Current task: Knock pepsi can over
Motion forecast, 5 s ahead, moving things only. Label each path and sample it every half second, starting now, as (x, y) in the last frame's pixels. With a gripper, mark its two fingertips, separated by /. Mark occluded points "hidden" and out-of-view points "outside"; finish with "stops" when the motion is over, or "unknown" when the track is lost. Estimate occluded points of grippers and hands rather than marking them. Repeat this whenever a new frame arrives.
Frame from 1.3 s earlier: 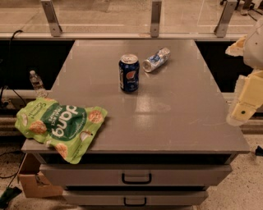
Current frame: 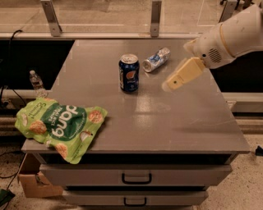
blue pepsi can: (129, 73) (129, 73) (129, 73) (129, 73) (129, 73) (129, 73) (128, 74) (128, 74) (136, 70) (145, 66) (149, 66)
robot gripper: (165, 87)/(185, 46) (145, 79)/(169, 46) (133, 75)/(160, 41) (128, 79)/(154, 45) (122, 83)/(149, 49) (117, 85)/(142, 52) (117, 79)/(133, 57) (120, 72)/(129, 59) (128, 70)/(135, 55) (137, 70)/(139, 52) (143, 74)/(138, 52)

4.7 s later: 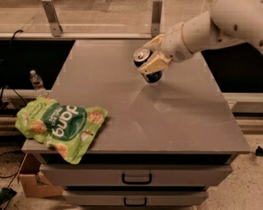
blue pepsi can: (148, 65) (148, 70) (147, 79) (146, 87) (144, 91) (143, 90) stops
robot gripper: (140, 70)/(141, 51) (144, 78)/(136, 57) (146, 89)/(133, 70) (146, 98)/(130, 80) (144, 103)/(127, 87) (143, 102)/(125, 86) (141, 102)/(124, 86) (144, 103)/(121, 82) (155, 107)/(114, 71) (164, 103)/(124, 66) (182, 97)/(144, 60)

